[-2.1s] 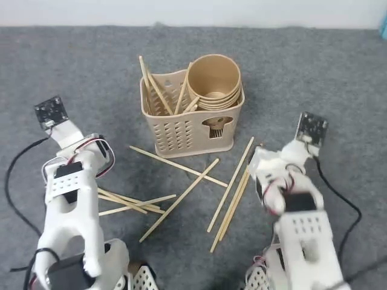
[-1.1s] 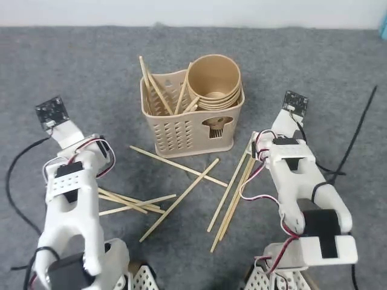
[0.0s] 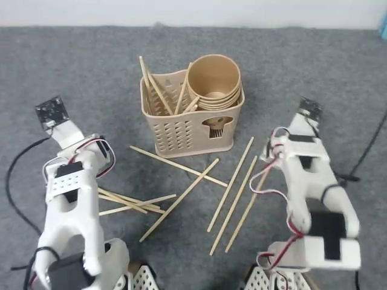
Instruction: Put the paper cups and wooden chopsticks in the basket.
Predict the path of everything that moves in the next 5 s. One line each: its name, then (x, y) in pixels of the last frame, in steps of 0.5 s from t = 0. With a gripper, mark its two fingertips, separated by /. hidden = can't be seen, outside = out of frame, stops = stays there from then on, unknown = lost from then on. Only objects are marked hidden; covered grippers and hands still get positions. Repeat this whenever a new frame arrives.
wooden chopstick: (250, 205) (262, 187) (283, 141) (273, 104) (244, 56) (200, 53) (182, 77) (182, 100) stops
right gripper: (268, 163)/(273, 165) (288, 146)/(293, 148) (320, 116)/(326, 118) (321, 83)/(328, 84) (299, 19)/(305, 20) (236, 5)/(242, 6) (202, 26)/(211, 27) (237, 62)/(247, 64) (263, 130)/(274, 134) (253, 155)/(264, 160) (252, 159)/(262, 164)

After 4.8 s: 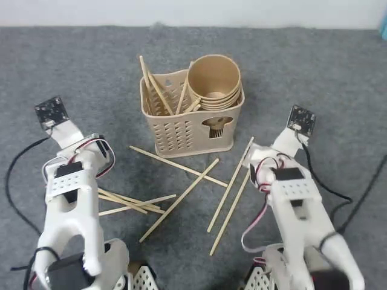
wooden chopstick: (233, 205) (233, 205) (233, 205) (234, 205) (237, 208) (239, 210) (241, 211) (241, 211) (241, 211) (243, 213) (248, 213)
right gripper: (252, 158)/(263, 164) (251, 160)/(262, 165) (252, 161)/(259, 165) (255, 158)/(260, 160) (271, 139)/(276, 141) (287, 120)/(292, 121) (305, 108)/(312, 108) (257, 136)/(266, 140) (255, 166)/(267, 170) (258, 167)/(266, 170) (264, 162)/(269, 164)

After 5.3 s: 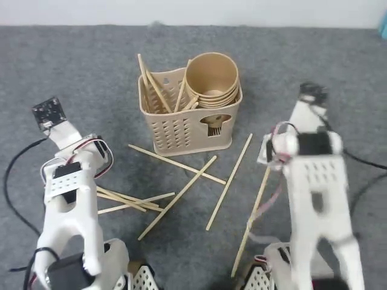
wooden chopstick: (254, 213) (248, 126) (213, 68) (196, 58) (184, 74) (173, 96) (169, 97) stops
wooden chopstick: (105, 192) (105, 192) (105, 192) (105, 192) (105, 192) (105, 192) (105, 192) (105, 192) (99, 190) (97, 192) (91, 192)
left gripper: (88, 162)/(99, 156) (88, 162)/(99, 156) (88, 162)/(99, 156) (88, 162)/(99, 156) (88, 162)/(99, 156) (87, 162)/(98, 156) (87, 162)/(98, 156) (64, 174)/(76, 167) (59, 173)/(69, 166) (64, 167)/(68, 164) (66, 157)/(71, 155)
right gripper: (270, 153)/(275, 155) (285, 80)/(293, 83) (258, 21)/(265, 23) (222, 21)/(234, 22) (183, 56)/(203, 56) (205, 110)/(226, 109) (252, 168)/(269, 167) (266, 196)/(281, 195) stops

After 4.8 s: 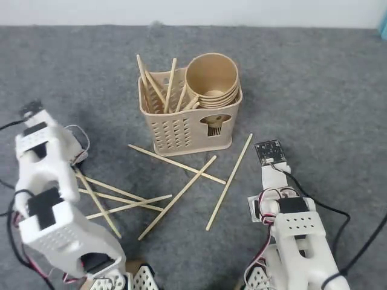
wooden chopstick: (95, 198) (86, 183) (94, 142) (101, 101) (121, 57) (149, 58) (158, 103) stops
left gripper: (70, 165)/(74, 163) (60, 146)/(65, 143) (69, 102)/(74, 100) (78, 58)/(83, 56) (93, 19)/(100, 18) (117, 1)/(135, 0) (117, 31)/(148, 26) (85, 98)/(107, 89) (53, 166)/(67, 151) (51, 174)/(59, 162) (53, 170)/(56, 166)

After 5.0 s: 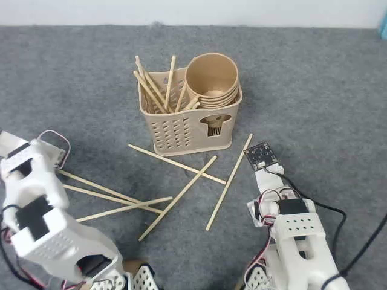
wooden chopstick: (108, 190) (73, 153) (69, 68) (116, 42) (128, 62) (140, 83) (150, 100) stops
wooden chopstick: (177, 164) (177, 164) (177, 164) (177, 164) (177, 164) (177, 164) (177, 164) (177, 164) (173, 169) (167, 175) (162, 181)
left gripper: (53, 170)/(56, 166) (23, 137)/(26, 132) (0, 36)/(2, 34) (56, 0)/(64, 0) (55, 29)/(73, 18) (54, 58)/(82, 36) (63, 92)/(96, 63) (110, 144)/(129, 125) (122, 154)/(134, 141) (124, 153)/(133, 144) (127, 152)/(132, 148)

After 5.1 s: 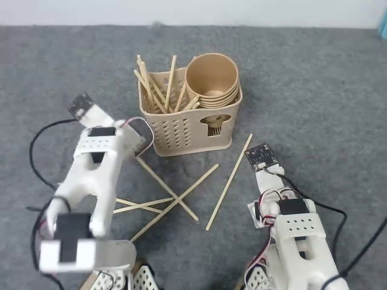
wooden chopstick: (181, 98) (181, 98) (181, 98) (181, 98) (181, 98) (181, 98) (181, 98) (181, 98) (181, 95) (181, 89) (181, 95)
wooden chopstick: (167, 95) (167, 95) (167, 95) (167, 95) (167, 95) (167, 95) (167, 95) (167, 95) (167, 92) (167, 87) (168, 92)
wooden chopstick: (158, 103) (158, 103) (158, 103) (158, 103) (158, 103) (158, 103) (158, 103) (158, 103) (157, 100) (157, 92) (158, 98)
wooden chopstick: (150, 100) (150, 100) (150, 100) (150, 100) (150, 100) (150, 100) (150, 100) (150, 100) (149, 97) (149, 88) (149, 94)
wooden chopstick: (161, 182) (110, 119) (69, 67) (96, 65) (130, 84) (126, 147) (121, 185) (121, 185) (121, 185) (122, 184) (121, 190)
wooden chopstick: (174, 203) (193, 209) (201, 212) stops
stack of brown paper cups: (212, 84) (212, 84) (212, 84) (212, 84) (212, 84) (212, 84) (212, 84) (212, 84) (212, 82) (210, 75) (212, 83)
left gripper: (128, 152)/(132, 149) (71, 88)/(77, 85) (20, 43)/(23, 41) (51, 39)/(56, 37) (90, 45)/(100, 42) (85, 44)/(107, 39) (87, 88)/(114, 83) (101, 162)/(124, 161) (123, 178)/(141, 186) (128, 175)/(144, 183) (138, 178)/(143, 181)

